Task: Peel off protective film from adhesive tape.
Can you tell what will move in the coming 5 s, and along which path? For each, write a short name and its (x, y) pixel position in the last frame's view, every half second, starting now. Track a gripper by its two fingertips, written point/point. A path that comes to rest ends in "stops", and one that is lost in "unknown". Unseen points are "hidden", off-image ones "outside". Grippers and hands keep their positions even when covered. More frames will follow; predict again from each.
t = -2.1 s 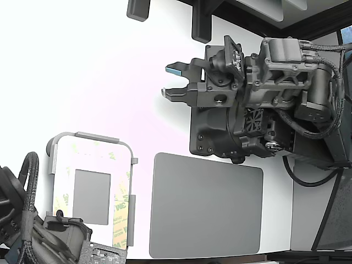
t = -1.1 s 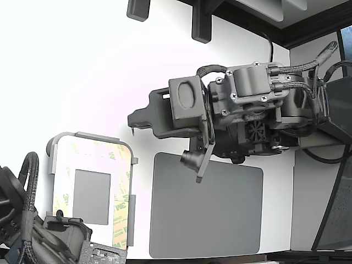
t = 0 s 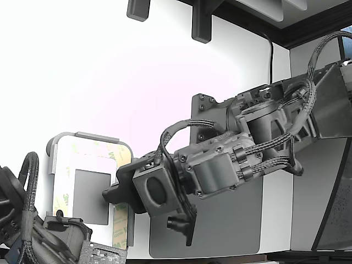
right gripper: (103, 195)/(106, 197) (103, 195)/(107, 196) (102, 205)/(106, 206) (98, 213)/(102, 214) (93, 220)/(96, 221) (97, 231)/(100, 233) (97, 235)/(100, 236) (98, 236)/(101, 237) (98, 238)/(101, 238) (99, 239)/(102, 239) (100, 240)/(103, 241)

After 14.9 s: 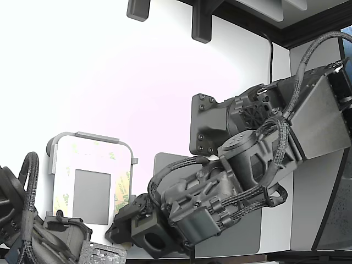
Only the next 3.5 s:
right gripper: (105, 236)/(107, 237) (103, 233)/(105, 234) (109, 219)/(111, 215) (116, 205)/(117, 195) (147, 170)/(146, 164) (163, 71)/(156, 97) (171, 66)/(163, 90) (168, 69)/(162, 92)

